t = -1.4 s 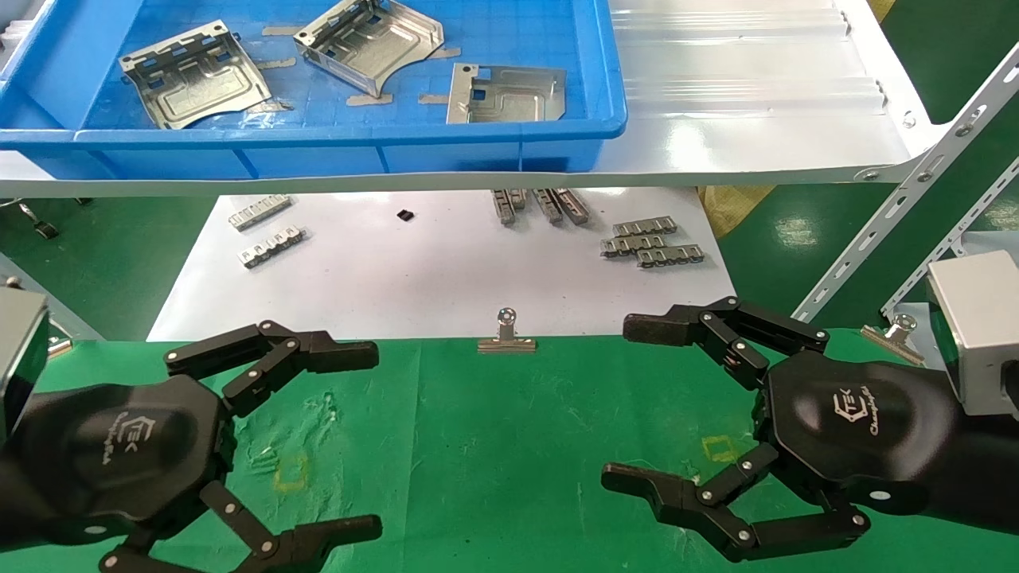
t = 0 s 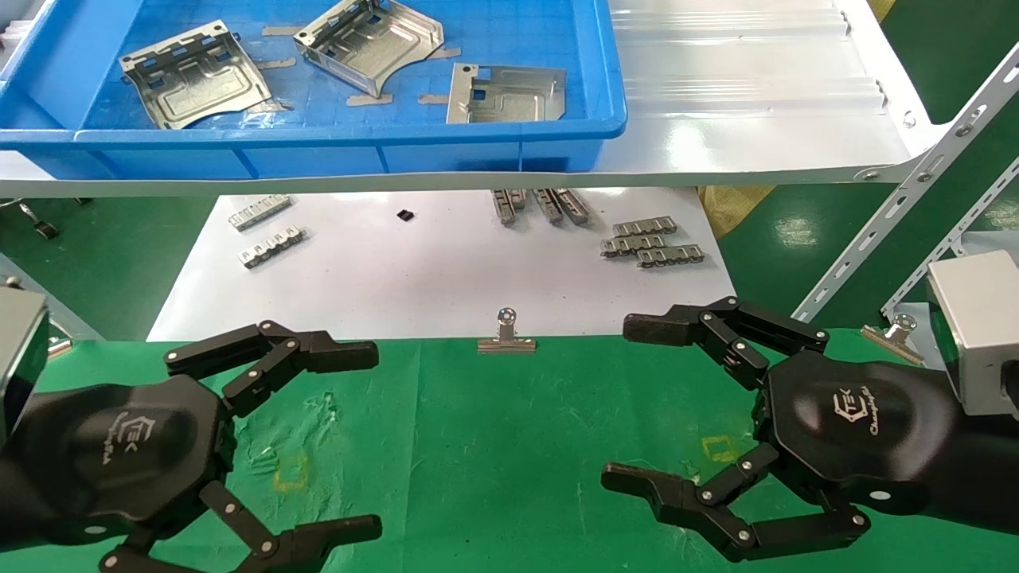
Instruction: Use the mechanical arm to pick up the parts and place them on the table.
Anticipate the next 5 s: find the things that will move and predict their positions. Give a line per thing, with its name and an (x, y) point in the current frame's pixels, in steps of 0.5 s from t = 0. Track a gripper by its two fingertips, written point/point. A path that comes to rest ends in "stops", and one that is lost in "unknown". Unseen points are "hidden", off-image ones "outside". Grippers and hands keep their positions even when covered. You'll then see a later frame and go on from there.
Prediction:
stamped metal bracket: (369, 43) (369, 43) (369, 43) (369, 43) (369, 43) (369, 43) (380, 47) (386, 51) (392, 44) (396, 100) (395, 202)
robot's left gripper: (374, 509)/(373, 369) (374, 509)/(373, 369) (374, 509)/(373, 369) (375, 491)/(372, 352) (406, 152)/(369, 64) outside (386, 37)/outside (370, 41)/(334, 12) (358, 22)/(345, 11) outside (398, 114)/(395, 101)
robot's right gripper: (663, 457)/(669, 342) (660, 453)/(666, 344) (648, 433)/(654, 356) (640, 406)/(643, 376) (640, 393)/(640, 387) (640, 393)/(640, 387) (640, 395)/(641, 385) (642, 413)/(645, 370) (653, 441)/(659, 350) (662, 455)/(668, 343) (663, 457)/(669, 342)

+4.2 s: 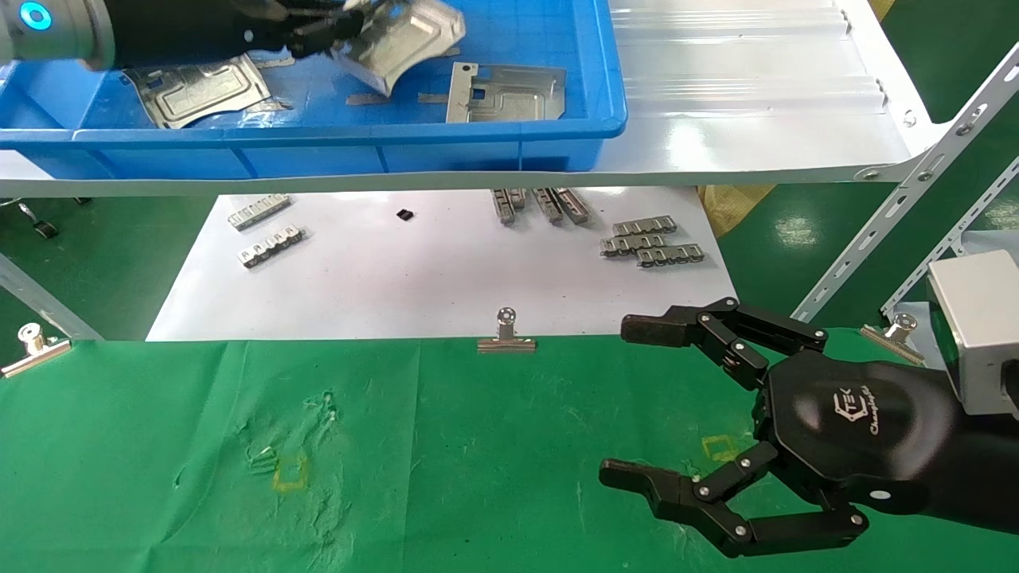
stamped metal bracket: (396, 38) (396, 141) (395, 244) (321, 445) (284, 475) stops
robot's left gripper: outside (429, 21)/(424, 9) (374, 198)/(373, 184) (323, 409)/(325, 397) (285, 437)/(287, 426) (292, 428)/(295, 411) (302, 432)/(302, 390) (312, 439)/(309, 372) (345, 435)/(337, 355) (366, 436)/(357, 345) (375, 461)/(368, 349)

